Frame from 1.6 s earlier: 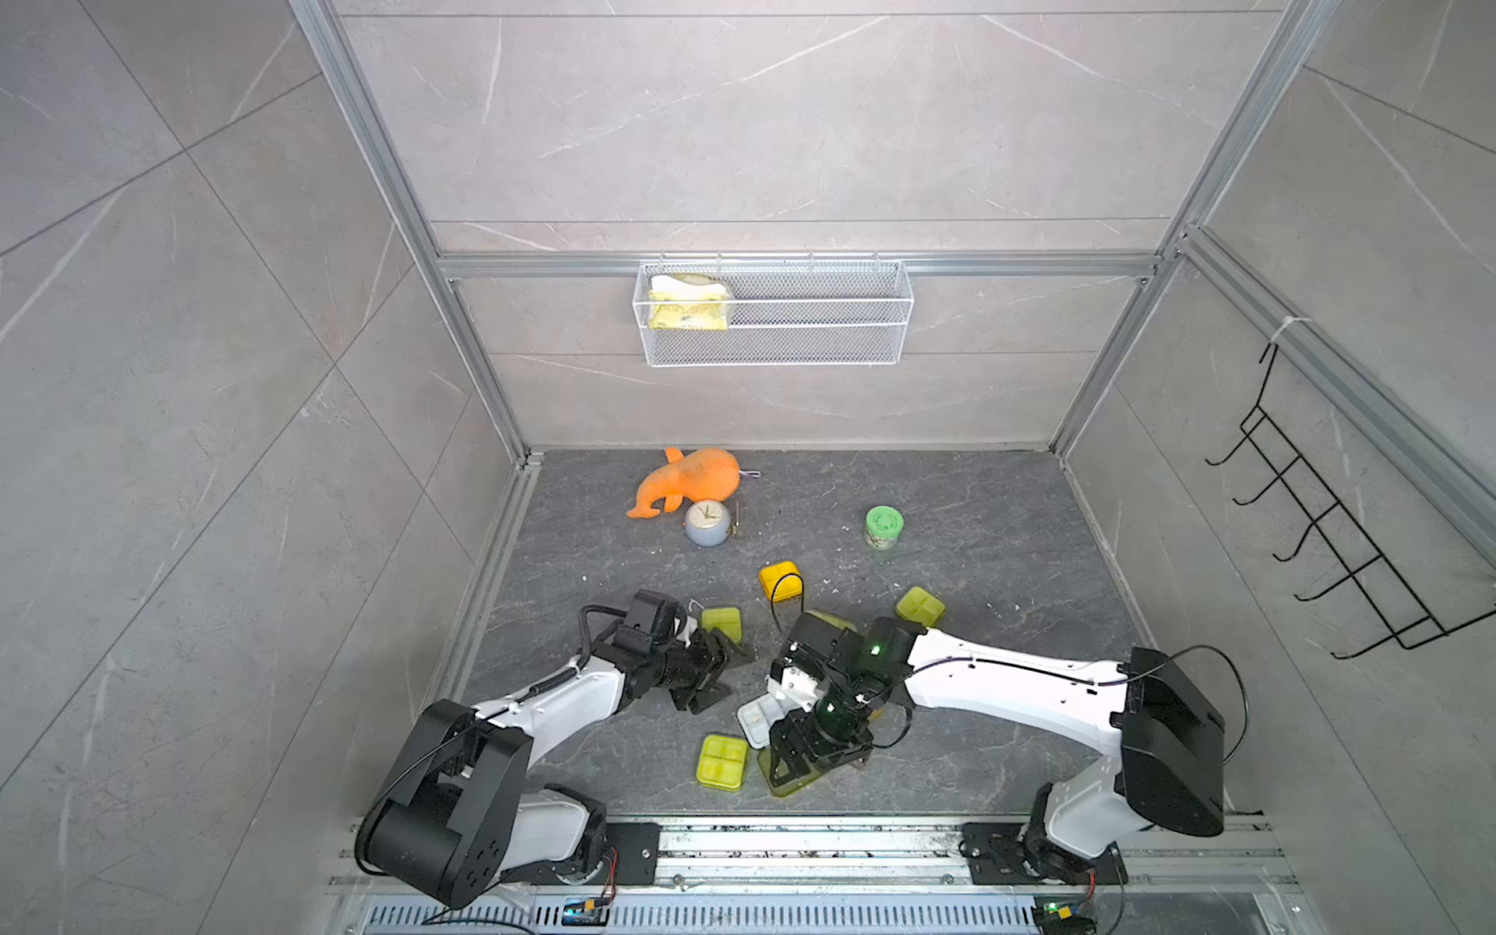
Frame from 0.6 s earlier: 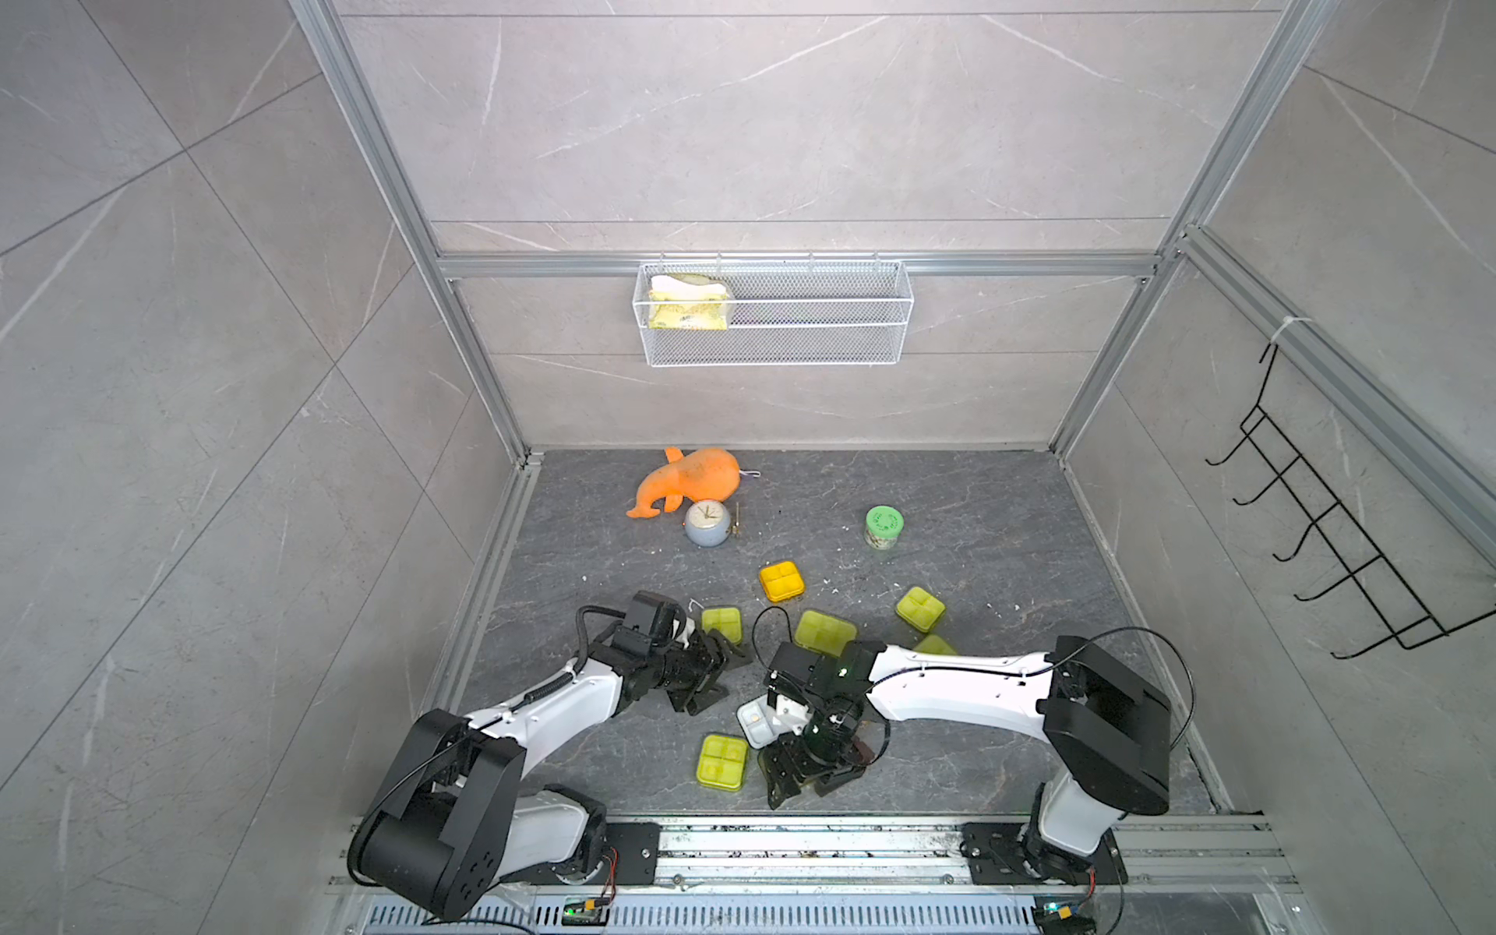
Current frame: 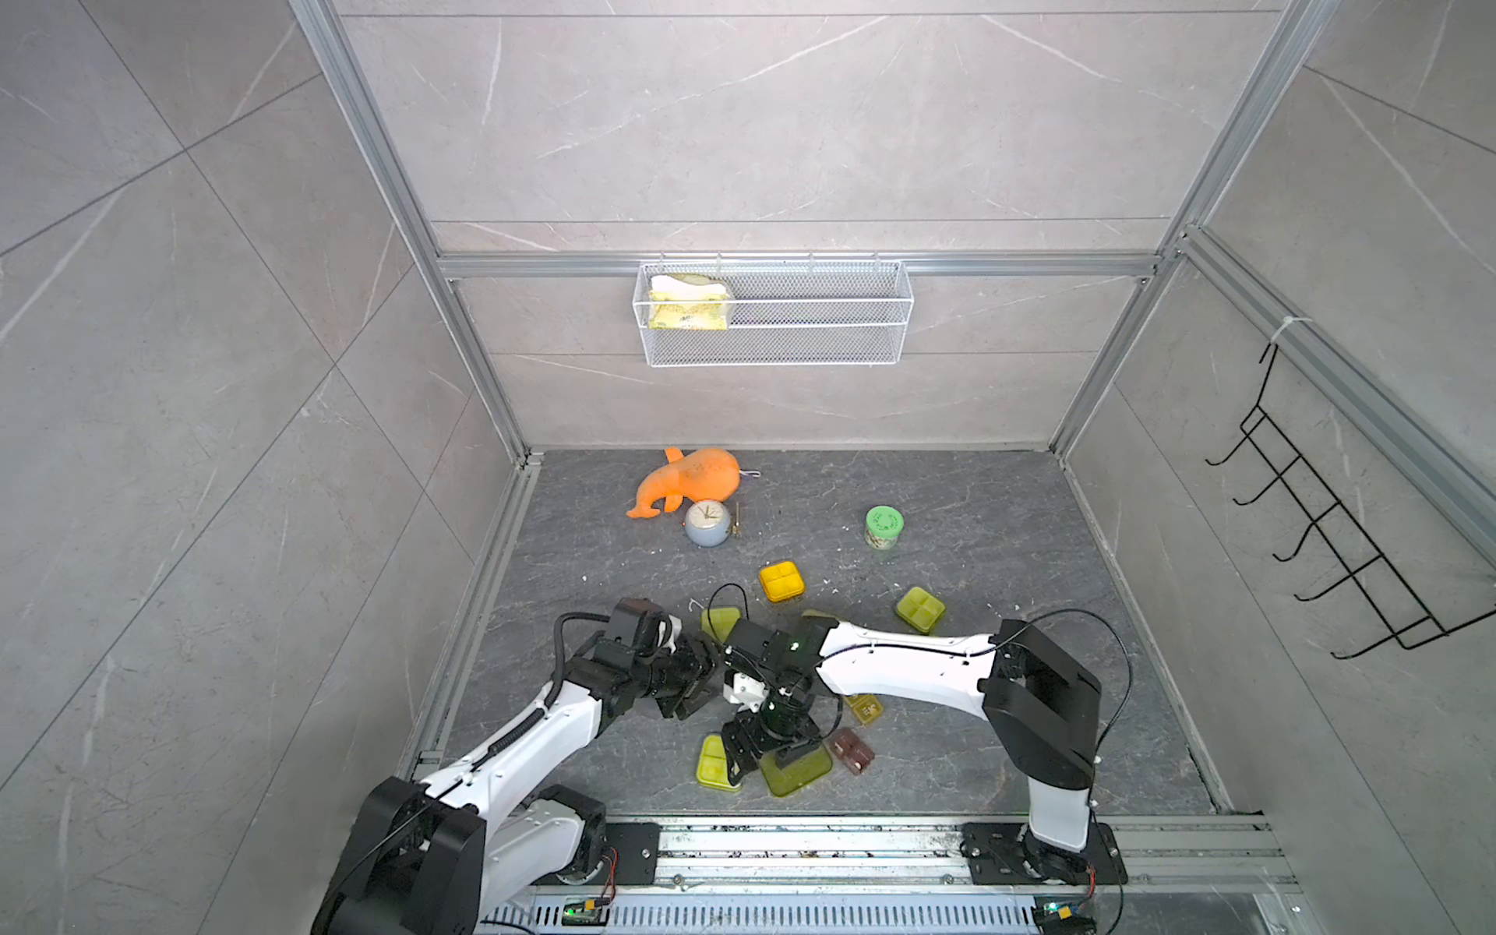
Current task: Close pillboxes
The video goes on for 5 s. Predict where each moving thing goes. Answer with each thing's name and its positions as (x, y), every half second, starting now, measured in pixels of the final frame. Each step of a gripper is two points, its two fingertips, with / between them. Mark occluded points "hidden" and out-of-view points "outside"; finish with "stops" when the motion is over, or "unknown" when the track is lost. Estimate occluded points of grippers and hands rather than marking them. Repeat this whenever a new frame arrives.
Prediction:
square yellow-green four-compartment pillbox: (720, 760) (720, 760) (720, 760) (720, 760) (720, 760) (719, 760) (718, 762) (712, 764) (702, 767) (692, 772) (687, 774)
robot's left gripper: (718, 691)/(740, 661) (705, 694)/(726, 663) (685, 682)/(704, 650) (674, 698)/(693, 664) (696, 695)/(715, 663) (736, 670)/(759, 643) (750, 721)/(776, 692) (755, 751)/(784, 722) (737, 759)/(766, 729) (726, 747)/(752, 714) (719, 727)/(743, 692)
robot's right gripper: (732, 782)/(778, 765) (732, 780)/(776, 761) (699, 740)/(743, 725) (714, 726)/(757, 713) (782, 772)/(826, 763) (773, 792)/(818, 783) (778, 798)/(822, 785) (778, 801)/(821, 787) (774, 801)/(817, 786) (771, 800)/(815, 786) (752, 769)/(797, 755)

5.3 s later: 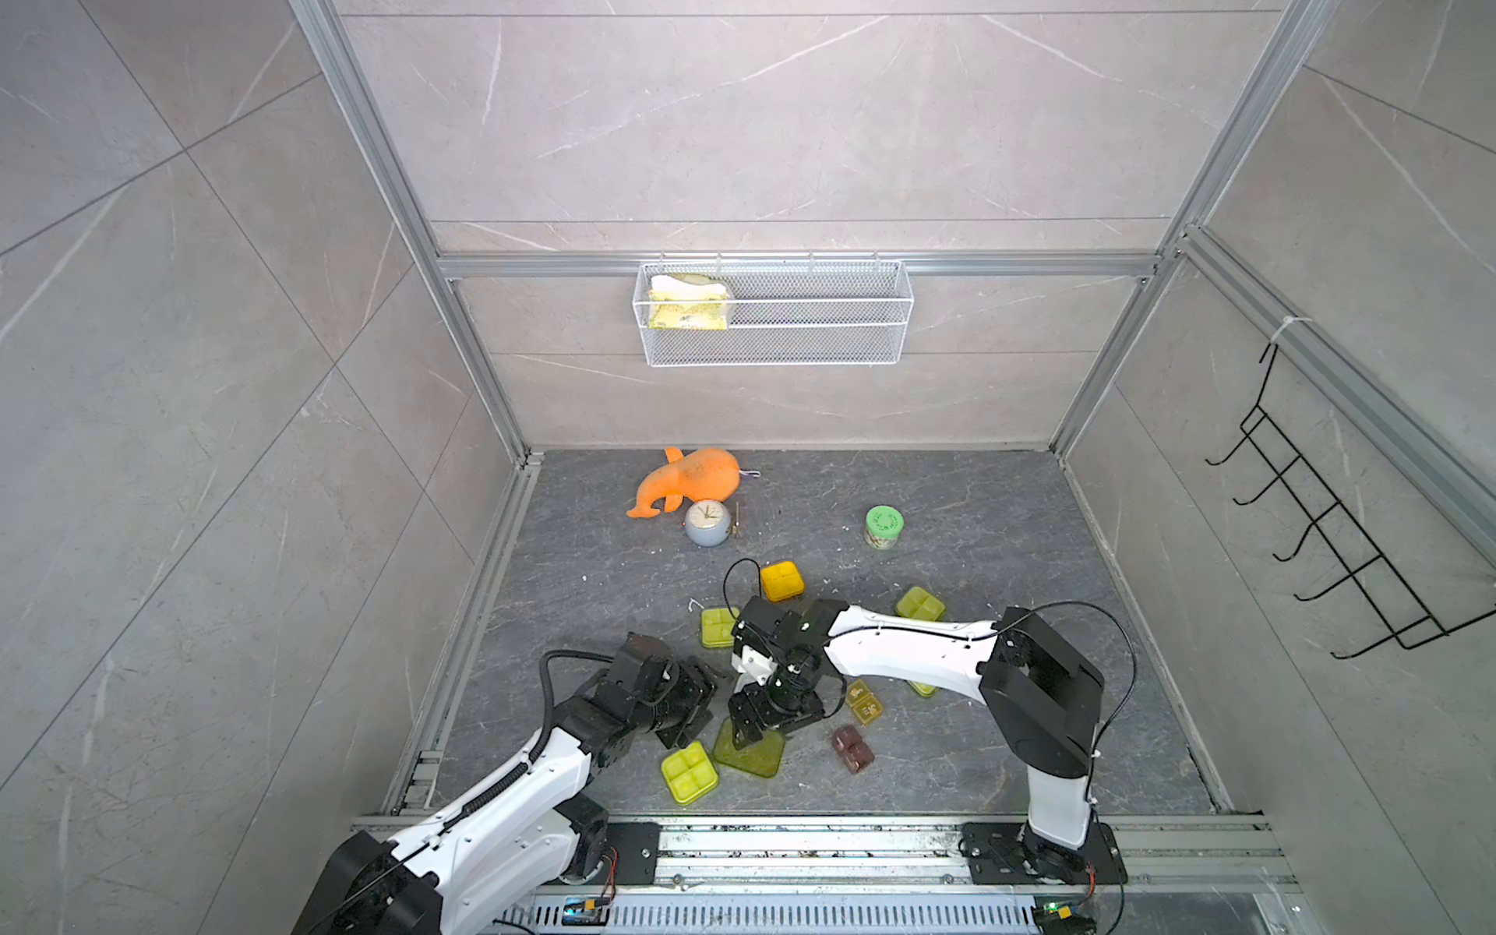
white pillbox with translucent green lid: (757, 727) (757, 722) (750, 723) (744, 724) (741, 725) (741, 725) (741, 725) (739, 725) (733, 712) stops
robot's left gripper: (711, 713)/(731, 678) (706, 717)/(724, 682) (708, 711)/(725, 677) (710, 702)/(726, 669) (695, 711)/(711, 676) (702, 708)/(717, 675) (709, 681)/(725, 650) (714, 679)/(730, 649) (713, 681)/(730, 652) (708, 691)/(726, 662) (707, 693)/(726, 665)
robot's right gripper: (737, 746)/(781, 731) (727, 708)/(770, 698) (755, 713)/(800, 703) (735, 703)/(779, 698) (723, 694)/(764, 690) (750, 718)/(790, 716) (756, 755)/(797, 755) (741, 781)/(783, 782) (732, 752)/(773, 753) (735, 725)/(775, 727) (737, 720)/(777, 722)

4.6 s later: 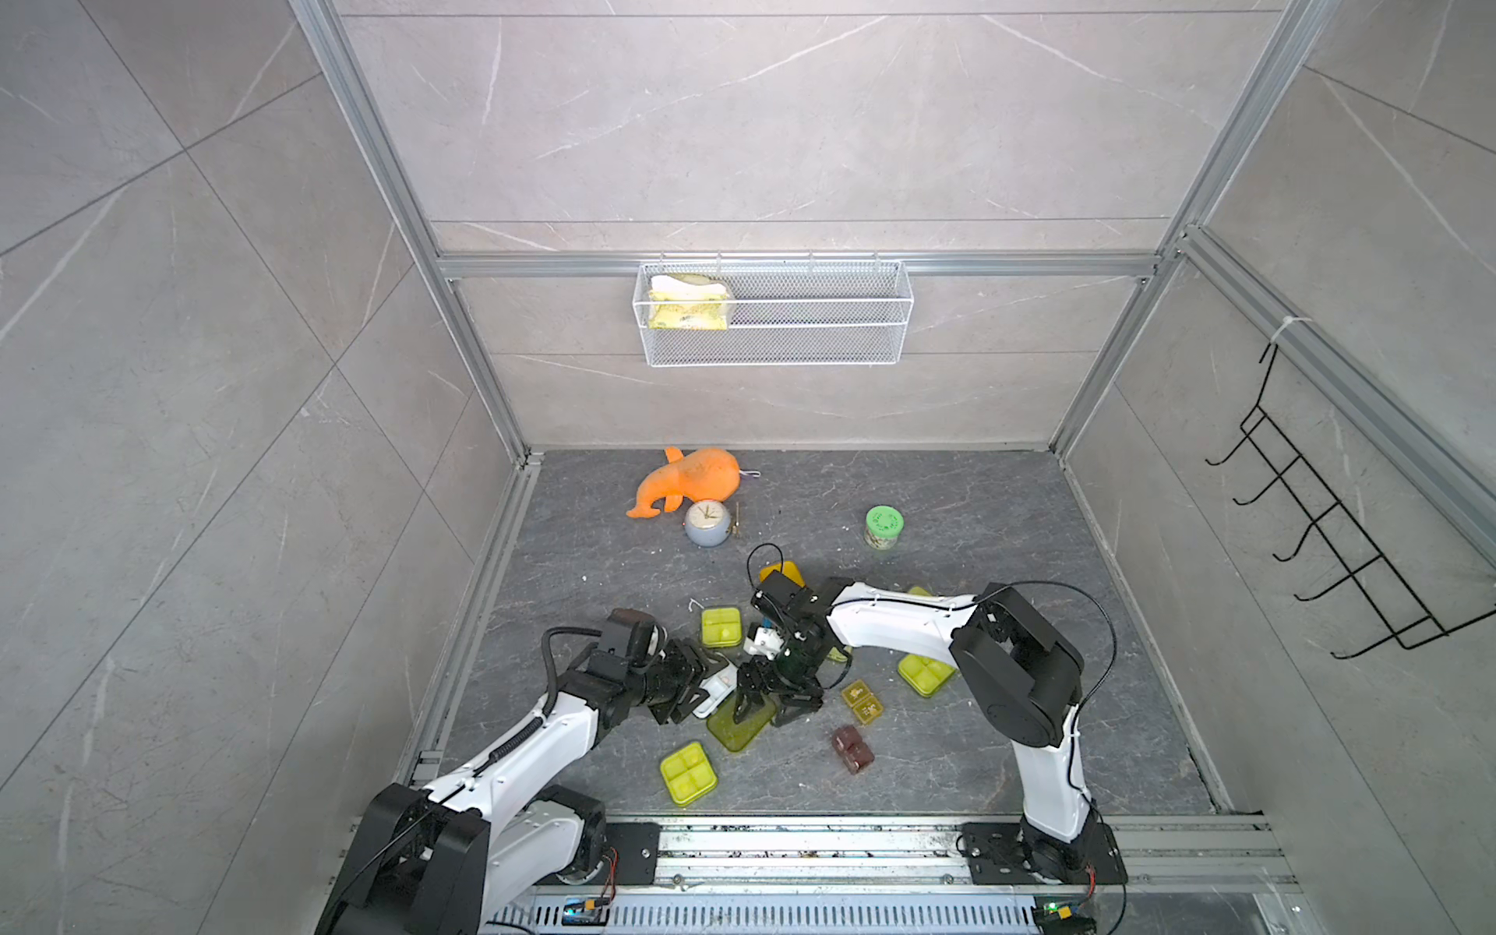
white pillbox with translucent green lid: (729, 704) (728, 703) (728, 702) (727, 701) (727, 701) (727, 701) (727, 698) (726, 695) (720, 686) stops
robot's left gripper: (708, 692)/(726, 663) (707, 691)/(726, 663) (707, 695)/(725, 669) (710, 698)/(728, 672) (711, 700)/(727, 679) (709, 701)/(725, 680) (715, 694)/(730, 674) (713, 694)/(728, 674) (701, 681)/(715, 660) (678, 679)/(694, 653) (680, 681)/(696, 654)
robot's right gripper: (736, 721)/(776, 723) (739, 721)/(779, 724) (746, 723)/(786, 726) (748, 719)/(786, 723) (748, 715)/(785, 720) (746, 704)/(782, 711) (733, 702)/(764, 714) (725, 691)/(754, 703) (720, 681)/(749, 694) (707, 660)/(735, 672) (709, 663)/(738, 675)

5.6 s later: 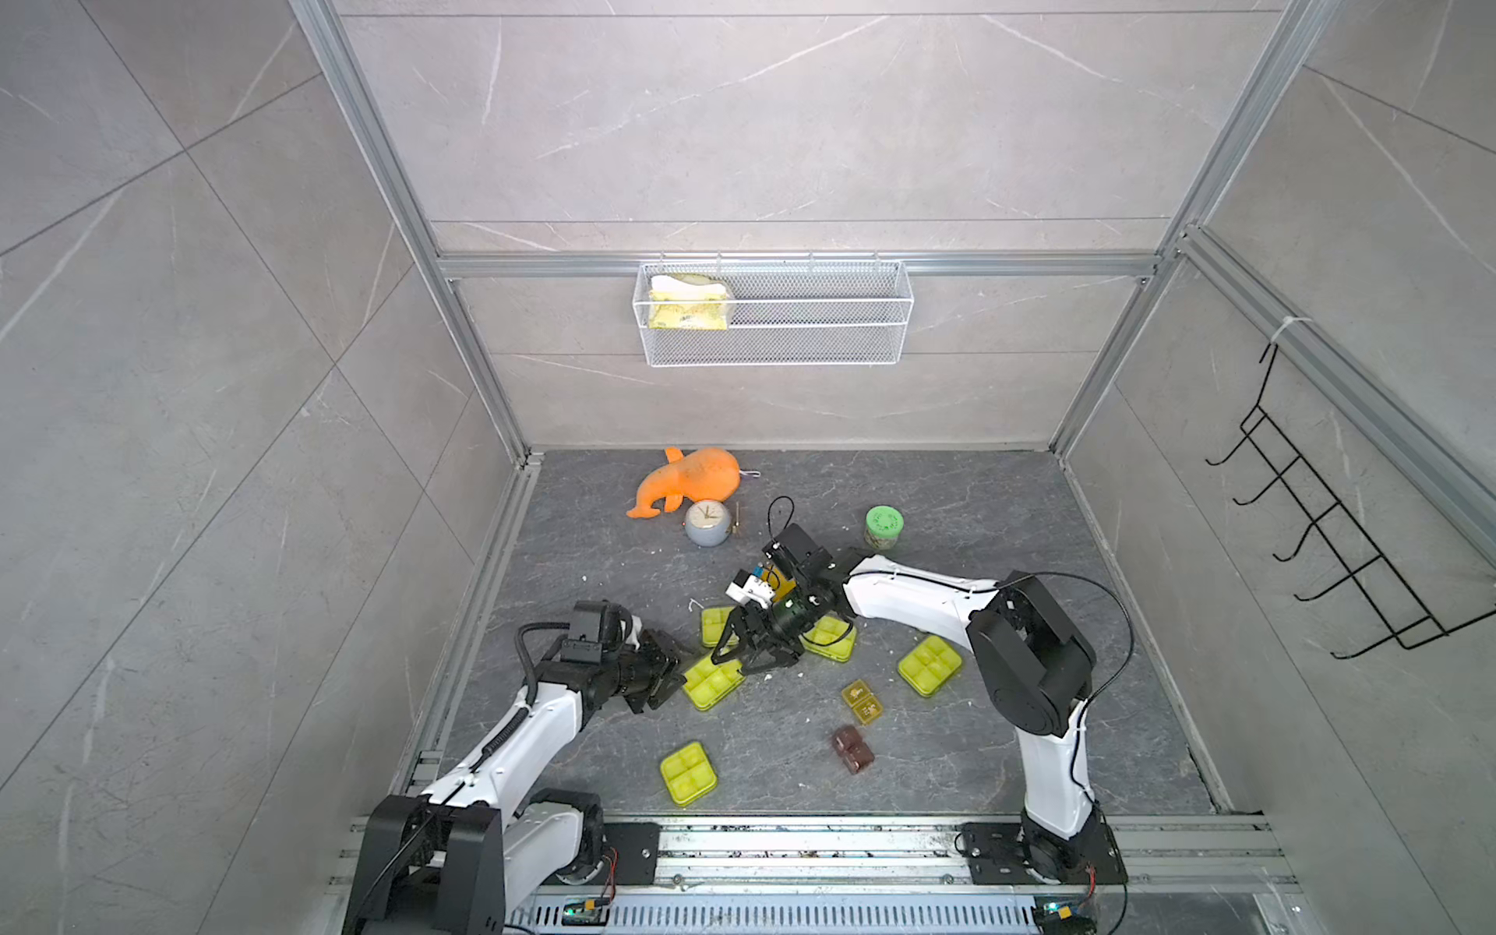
robot's left gripper: (686, 678)/(699, 654) (694, 673)/(703, 656) (700, 670)/(703, 664) (702, 668)/(703, 667) (701, 671)/(701, 670) (698, 673)/(699, 672) (695, 678)/(696, 678) (686, 660)/(687, 660) (671, 671)/(671, 670) (668, 675)/(669, 674) (668, 683)/(669, 683)
robot's right gripper: (713, 662)/(742, 672) (707, 646)/(728, 653) (709, 653)/(718, 656) (712, 659)/(716, 660) (713, 662)/(717, 663) (713, 662)/(716, 663) (714, 661)/(716, 662) (709, 666)/(712, 667) (693, 680)/(695, 681) stops

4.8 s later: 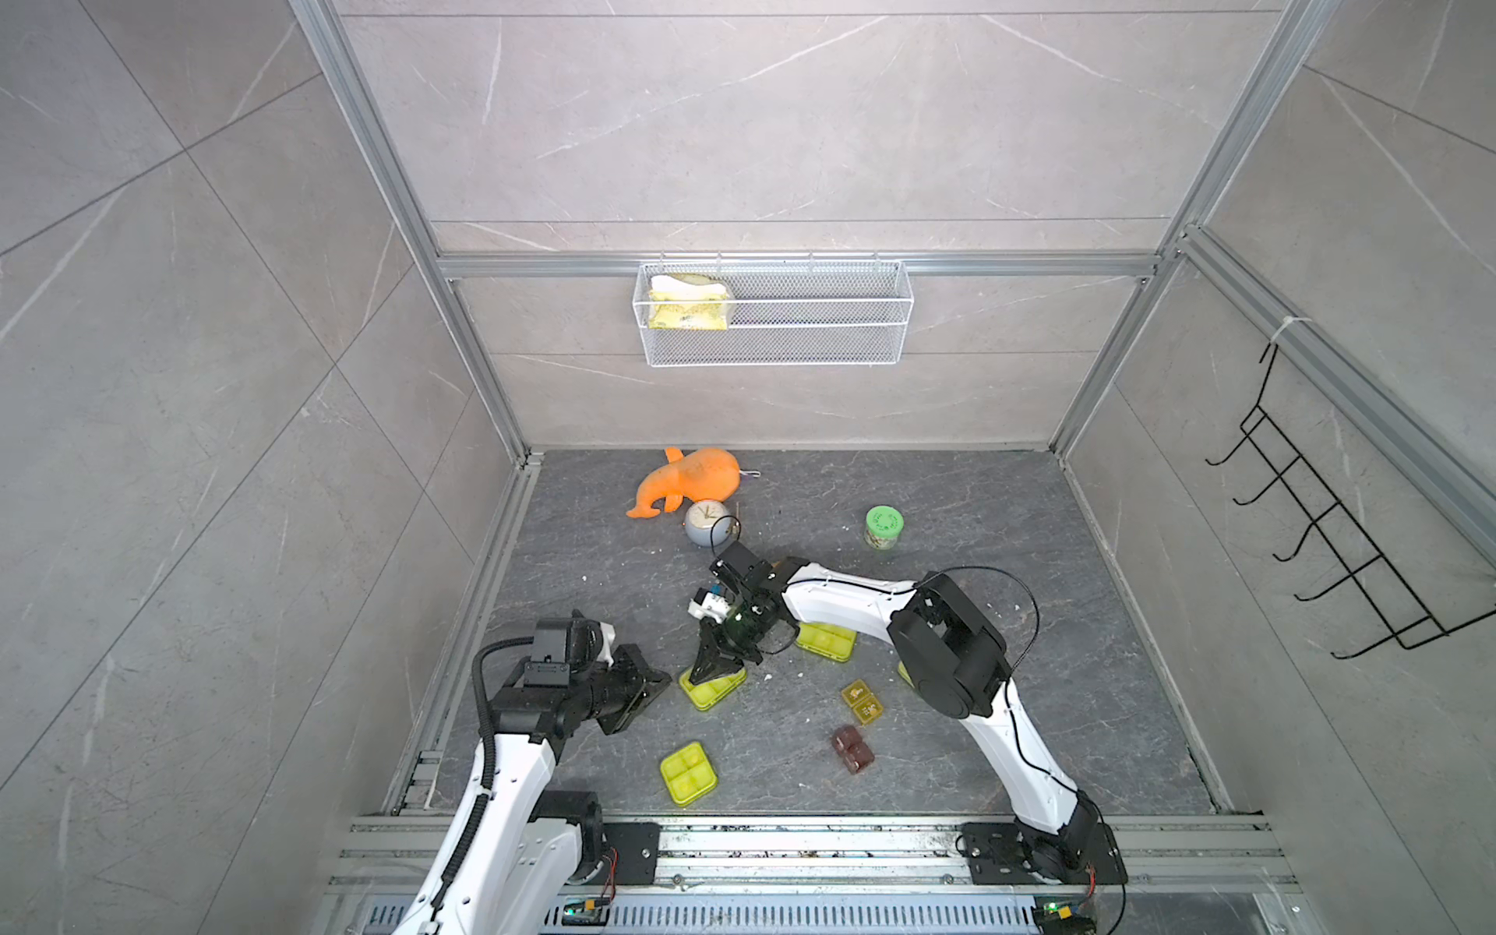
robot's left gripper: (668, 679)/(668, 678) (672, 682)/(673, 680) (700, 687)/(713, 669) (736, 696)/(761, 674) (762, 701)/(793, 680) (774, 702)/(805, 681) stops
robot's right gripper: (692, 681)/(694, 682) (695, 673)/(704, 674) (737, 680)/(773, 681) (809, 715)/(861, 699) (849, 757)/(902, 738) (845, 768)/(895, 748) (842, 770)/(886, 753) (848, 767)/(876, 757) stops

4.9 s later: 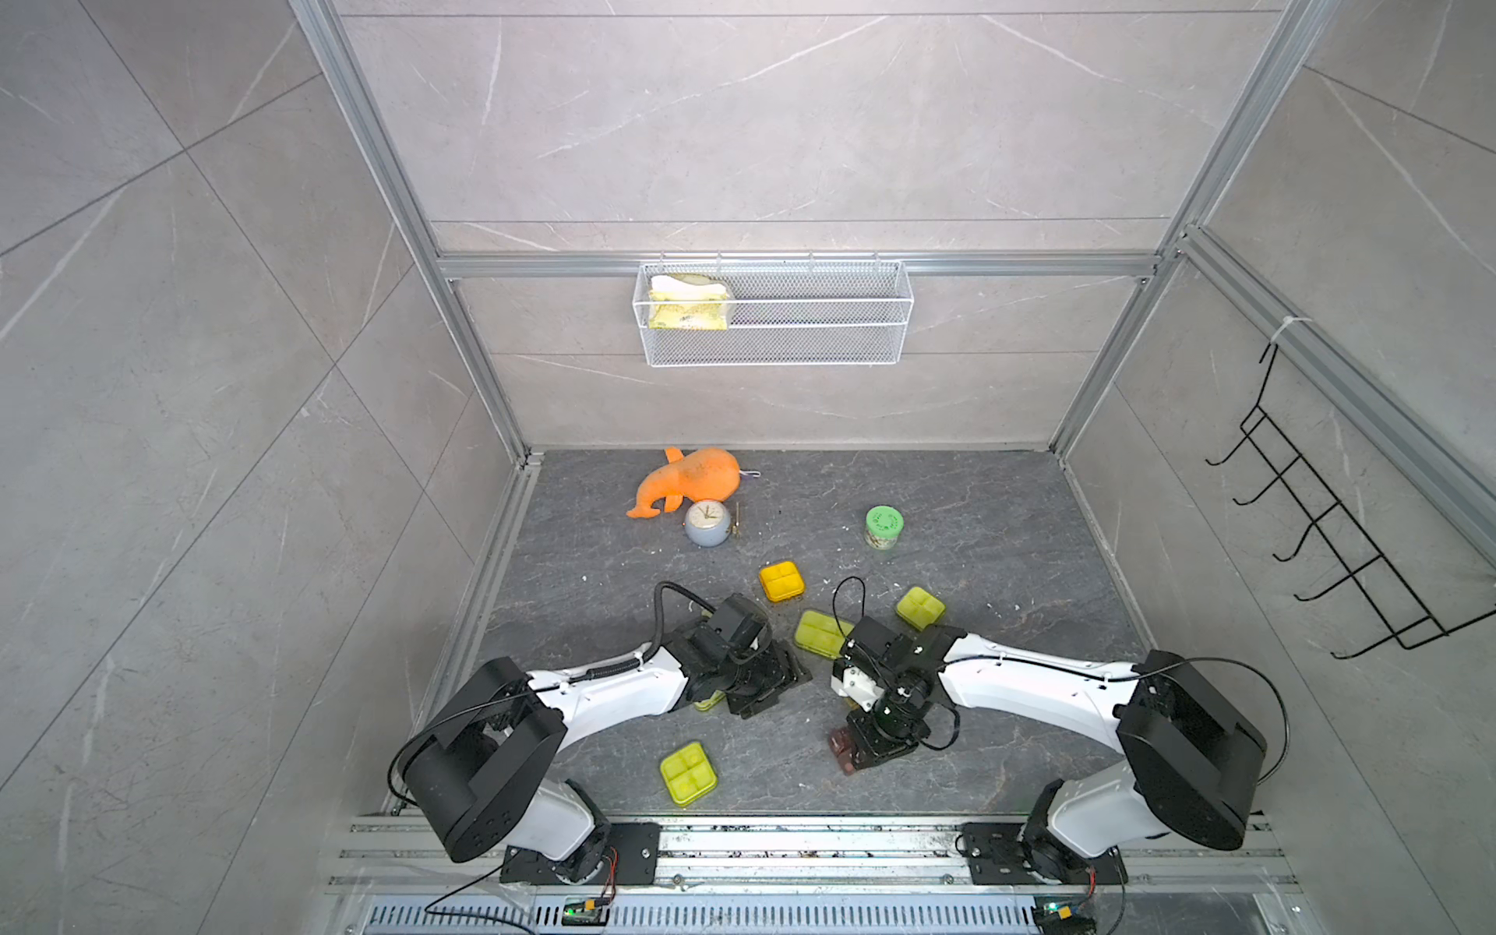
robot's left gripper: (779, 698)/(810, 677) (780, 699)/(811, 678) (781, 700)/(812, 678) (781, 700)/(812, 679) (781, 700)/(812, 679) (781, 700)/(812, 679) (781, 699)/(812, 678) (779, 702)/(810, 680) (771, 692)/(803, 670) (740, 685)/(770, 657) (733, 689)/(766, 660)
robot's right gripper: (855, 766)/(870, 760) (855, 765)/(868, 760) (855, 766)/(868, 761) (856, 765)/(867, 761) (853, 765)/(868, 759) (853, 764)/(870, 758) (852, 763)/(872, 755) (851, 764)/(885, 750) (835, 741)/(879, 722) (808, 715)/(855, 688) (808, 706)/(859, 682)

